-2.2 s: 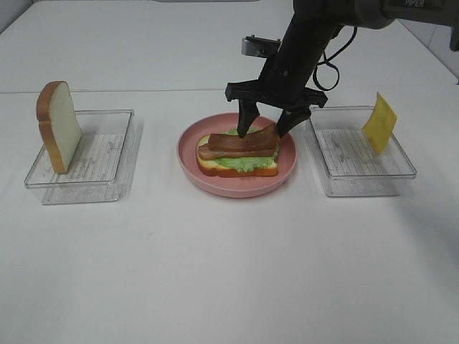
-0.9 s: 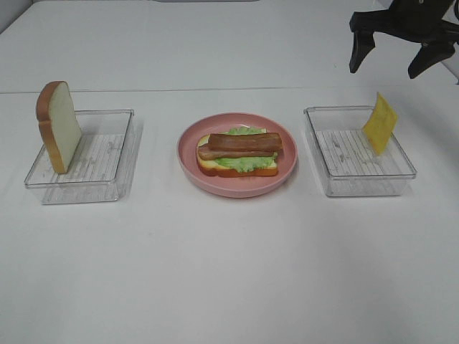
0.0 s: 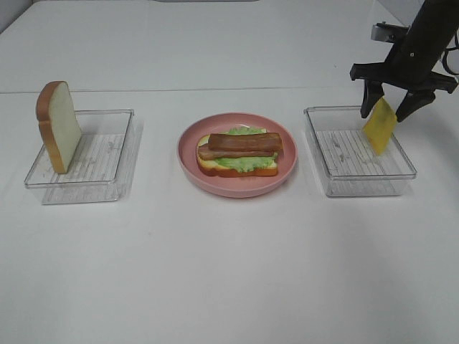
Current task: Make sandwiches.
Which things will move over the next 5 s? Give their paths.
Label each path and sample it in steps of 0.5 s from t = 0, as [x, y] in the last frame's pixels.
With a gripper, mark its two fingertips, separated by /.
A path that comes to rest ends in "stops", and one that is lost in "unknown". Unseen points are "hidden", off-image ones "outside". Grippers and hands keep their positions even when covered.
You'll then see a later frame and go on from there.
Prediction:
yellow cheese slice: [380, 123] [380, 122] [374, 78] [296, 61] [234, 94] [229, 129] [235, 139] [239, 144] [242, 147] stops
right gripper: [364, 118]/[399, 121] [383, 121]/[394, 116] [378, 77]/[388, 72] [300, 62]/[308, 57] [236, 95]/[244, 91] [234, 128]/[242, 125] [243, 137]/[251, 133] [247, 113]/[272, 114] [250, 78]/[299, 86] [335, 60]/[396, 63] [418, 130]/[453, 134]

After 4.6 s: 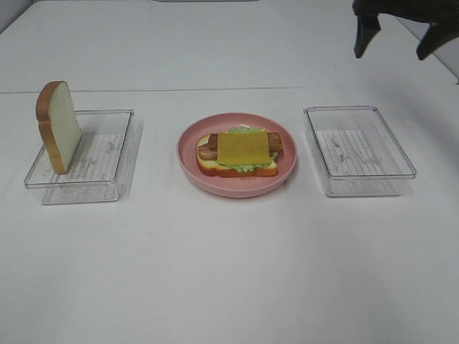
left gripper: outside outside outside outside outside outside outside outside outside [0, 77]/[67, 94] [8, 102]/[76, 114]
right gripper: [358, 57]/[420, 59] [428, 142]/[458, 147] outside outside outside outside outside outside outside outside outside

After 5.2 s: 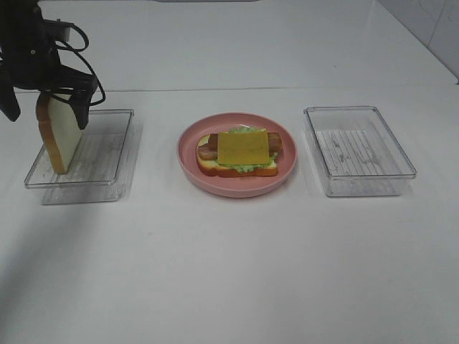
white bread slice: [59, 127] [59, 127] [60, 127] [59, 125] [73, 69] [191, 62] [263, 101] [264, 121] [262, 130] [251, 132] [247, 136]
left gripper: [14, 121]/[82, 129] [20, 121]/[80, 128] [41, 118]/[59, 124] [40, 115]/[58, 121] [46, 60]/[68, 63] [162, 60]/[183, 57] [236, 103]/[256, 99] [239, 119]/[258, 117] [237, 127]/[263, 117] [212, 142]/[270, 121] [168, 129]/[232, 123]

